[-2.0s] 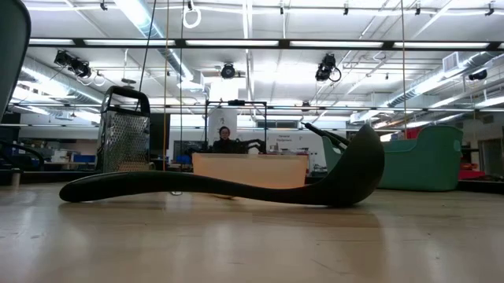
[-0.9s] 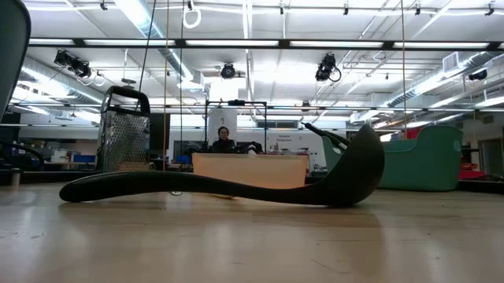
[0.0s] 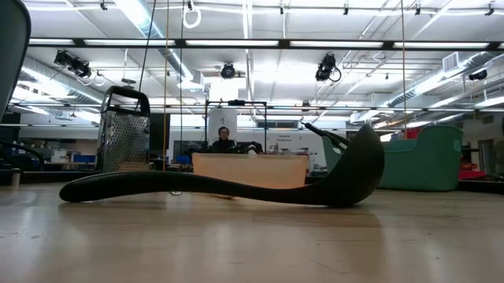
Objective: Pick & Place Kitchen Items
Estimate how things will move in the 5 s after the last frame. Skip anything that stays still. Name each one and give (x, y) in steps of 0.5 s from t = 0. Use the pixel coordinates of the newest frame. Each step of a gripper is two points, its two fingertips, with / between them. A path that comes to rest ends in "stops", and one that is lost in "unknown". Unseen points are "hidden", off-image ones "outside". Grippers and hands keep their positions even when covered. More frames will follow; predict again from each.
robot's left gripper: outside outside outside (204, 5)/(204, 5) (179, 65)/(179, 65) (176, 72)/(176, 72) (178, 77)/(178, 77) (173, 105)/(173, 105) (169, 145)/(168, 145) (176, 148)/(176, 148) (177, 148)/(176, 148)

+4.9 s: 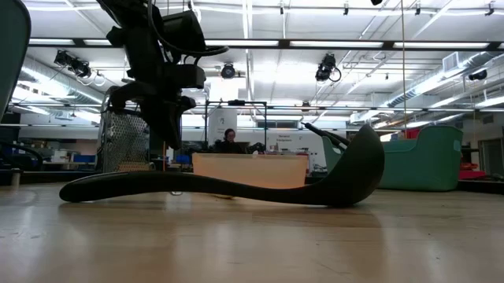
robot's left gripper: (177, 148)/(177, 148) (179, 148)/(172, 149) (165, 152)/(149, 154) (164, 151)/(146, 155) (170, 147)/(153, 154) (171, 149)/(153, 154) (168, 151)/(148, 155) (168, 157)/(147, 160) (176, 168)/(154, 170) (176, 168)/(153, 170) (173, 183)/(149, 185)

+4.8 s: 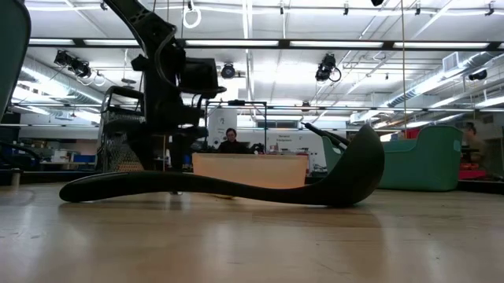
knife with pale yellow handle: (187, 193) (187, 193) (187, 193) (187, 193) (187, 192) (183, 191) (180, 190) (165, 188) (155, 181) (161, 158) (170, 142)
robot's left gripper: (175, 176)/(152, 178) (173, 185)/(149, 187) (171, 185)/(153, 187) (169, 186)/(155, 187) (167, 186)/(157, 187) (166, 186)/(157, 187) (161, 187)/(153, 187) (154, 184)/(146, 184) (140, 179)/(131, 178) (148, 159)/(140, 159) (154, 148)/(147, 148)

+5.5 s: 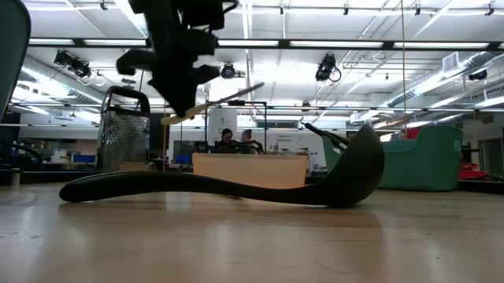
knife with pale yellow handle: (209, 105) (218, 101) (227, 96) (232, 93) (238, 96) (244, 111) (248, 122) (246, 133) (241, 152) hidden hidden
robot's left gripper: (190, 117)/(184, 117) (204, 103)/(200, 103) (208, 105)/(206, 106) (219, 102)/(218, 102) (224, 100)/(224, 99) (233, 120)/(234, 120) (237, 131)/(238, 131) (234, 132)/(237, 132) (230, 163)/(233, 162) (228, 164)/(231, 164) (226, 164)/(229, 164)

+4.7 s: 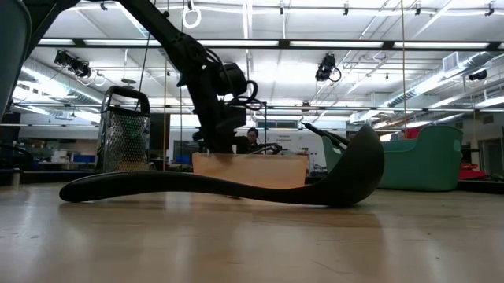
robot's left gripper: (227, 164)/(229, 164) (226, 164)/(229, 164) (225, 163)/(230, 163) (225, 152)/(230, 151) (231, 119)/(236, 117) (233, 114)/(238, 111) (255, 97)/(257, 90) (259, 79)/(258, 71) (247, 18)/(243, 5) (241, 14)/outside (226, 12)/outside

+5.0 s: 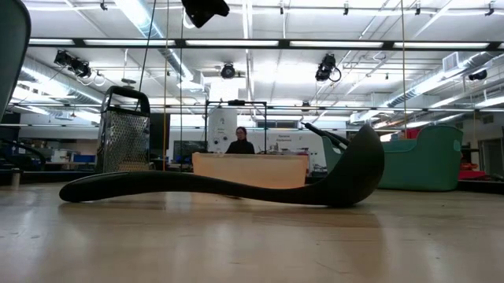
robot's left gripper: (226, 12)/outside outside outside (209, 0)/outside (205, 11)/outside (203, 67)/(187, 42) (208, 114)/(197, 96) (196, 132)/(183, 117) (196, 132)/(183, 117) (199, 132)/(187, 119) (192, 144)/(179, 136)

